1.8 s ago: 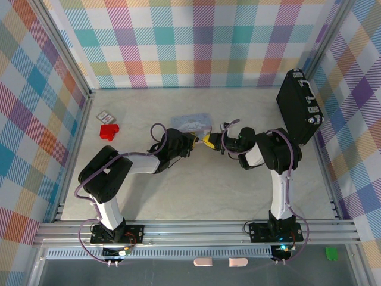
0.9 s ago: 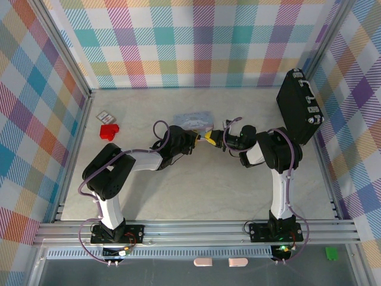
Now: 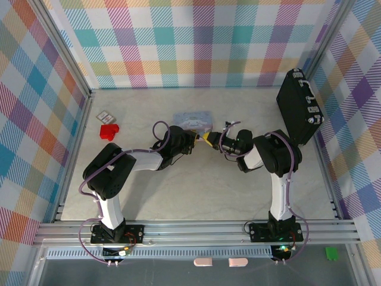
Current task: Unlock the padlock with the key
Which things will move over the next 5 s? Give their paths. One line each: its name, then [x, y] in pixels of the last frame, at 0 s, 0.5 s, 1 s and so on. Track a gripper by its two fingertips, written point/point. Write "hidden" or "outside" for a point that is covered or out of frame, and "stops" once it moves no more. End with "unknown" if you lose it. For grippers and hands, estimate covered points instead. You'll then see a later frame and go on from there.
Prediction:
light blue cartoon tin box: [193, 124] [193, 123] [193, 124] [194, 124] [194, 125] [193, 125] [193, 125] [194, 127] [189, 132] [188, 135] [187, 135]
small padlock: [196, 138] [196, 138] [196, 139] [197, 139] [197, 140] [196, 141] [196, 142] [195, 143] [188, 147] [185, 149] [185, 150]
key with white tag: [201, 139] [200, 139] [200, 141] [201, 141] [200, 142] [200, 143] [200, 143] [201, 144] hidden hidden [192, 152]
robot's left gripper: [198, 137]/[199, 135] [198, 138]/[198, 137] [198, 140]/[199, 138] [199, 141]/[199, 139] [198, 141]/[199, 139] [198, 143]/[198, 141] [198, 142]/[198, 141] [202, 150]/[203, 146] [201, 158]/[205, 150] [191, 166]/[196, 160] [187, 159]/[191, 153]
robot's right gripper: [203, 136]/[203, 136] [202, 138]/[202, 138] [202, 140]/[202, 140] [202, 141]/[202, 141] [201, 141]/[201, 141] [201, 143]/[201, 143] [201, 142]/[201, 142] [201, 146]/[201, 146] [197, 152]/[197, 152] [197, 153]/[198, 154] [197, 155]/[197, 155]

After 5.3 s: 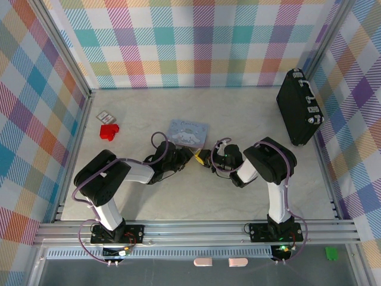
light blue cartoon tin box: [187, 136] [189, 136] [190, 136] [191, 133] [192, 132] [193, 133] [194, 133] [195, 133] stops
small padlock: [186, 151] [188, 151] [189, 151] [190, 147] [192, 146] [193, 147] [195, 148] stops
key with white tag: [193, 152] [194, 153] [194, 153] [195, 150] [196, 148] [198, 148] [199, 149] [200, 148] stops
robot's left gripper: [189, 157]/[192, 153] [191, 156]/[192, 154] [191, 156]/[192, 154] [193, 151]/[194, 150] [193, 147]/[194, 146] [197, 151]/[197, 149] [197, 152]/[198, 150] [199, 151]/[199, 150] [201, 151]/[201, 150] [199, 152]/[200, 151] [197, 151]/[197, 150]
robot's right gripper: [196, 155]/[196, 155] [196, 157]/[196, 157] [197, 156]/[197, 156] [197, 151]/[197, 151] [197, 146]/[197, 147] [199, 149]/[199, 152] [201, 150]/[201, 150] [200, 149]/[201, 149] [202, 148]/[202, 150] [204, 154]/[205, 158] [203, 157]/[204, 159]

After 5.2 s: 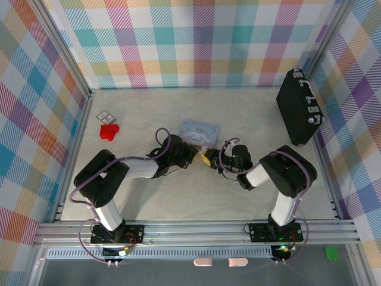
robot's left gripper: [197, 153]/[198, 151] [197, 153]/[198, 152] [199, 155]/[199, 153] [199, 156]/[200, 155] [196, 156]/[197, 155] [195, 158]/[196, 157] [195, 159]/[196, 158] [195, 159]/[196, 158] [195, 158]/[196, 157] [190, 160]/[192, 159] [190, 159]/[192, 158]
robot's right gripper: [202, 154]/[202, 155] [202, 154]/[203, 157] [202, 155]/[203, 156] [202, 154]/[203, 157] [206, 158]/[210, 157] [200, 169]/[205, 163] [197, 163]/[201, 158] [197, 162]/[199, 160] [197, 160]/[197, 160] [192, 164]/[192, 164] [193, 162]/[193, 162]

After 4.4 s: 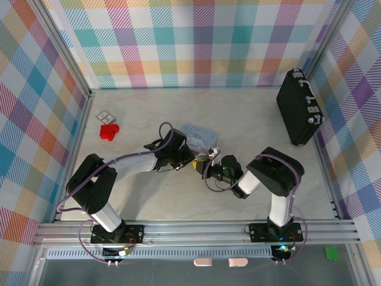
key with white tag: [201, 157] [200, 157] [201, 156] [203, 151] [202, 151] [202, 151] [201, 151] [201, 151] [202, 148] stops
robot's left gripper: [192, 159]/[194, 158] [190, 159]/[191, 159] [192, 160]/[193, 159] [196, 150]/[197, 149] [194, 153]/[195, 152] stops
robot's right gripper: [194, 163]/[194, 163] [193, 162]/[193, 162] [195, 162]/[196, 162] [194, 168]/[199, 164] [195, 162]/[201, 157] [194, 156]/[198, 153] [195, 156]/[198, 153] stops

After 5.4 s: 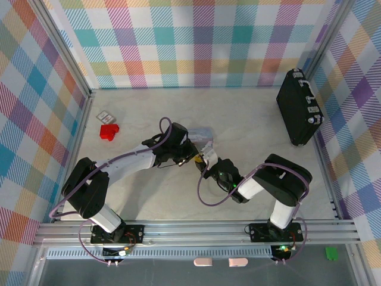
key with white tag: [205, 148] [205, 148] [205, 156] [208, 154] [207, 154] [204, 155] [204, 153] stops
robot's right gripper: [197, 156]/[200, 154] [197, 157]/[198, 156] [198, 164]/[198, 164] [199, 165]/[200, 165] [200, 165]/[203, 163] [204, 162]/[209, 161] [205, 161]/[206, 164] [202, 156]/[203, 159] stops

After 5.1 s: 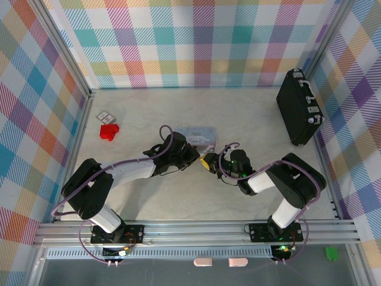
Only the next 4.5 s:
key with white tag: [205, 152] [203, 154] [201, 157] [199, 158] [198, 158] [199, 159] [199, 159] [198, 160] stops
robot's left gripper: [198, 157]/[199, 156] [197, 158]/[198, 157] [190, 159]/[191, 158] [191, 160]/[192, 159] [191, 160]/[192, 159] [193, 161]/[194, 160] [192, 161]/[193, 160] [192, 163]/[193, 163] [188, 161]/[195, 157] [170, 140]/[182, 135]
robot's right gripper: [201, 158]/[202, 159] [202, 158]/[203, 161] [201, 166]/[205, 164] [195, 167]/[199, 163] [193, 166]/[196, 162] [194, 163]/[196, 160] [194, 163]/[194, 163] [193, 166]/[193, 166] [196, 167]/[196, 167] [198, 169]/[198, 168]

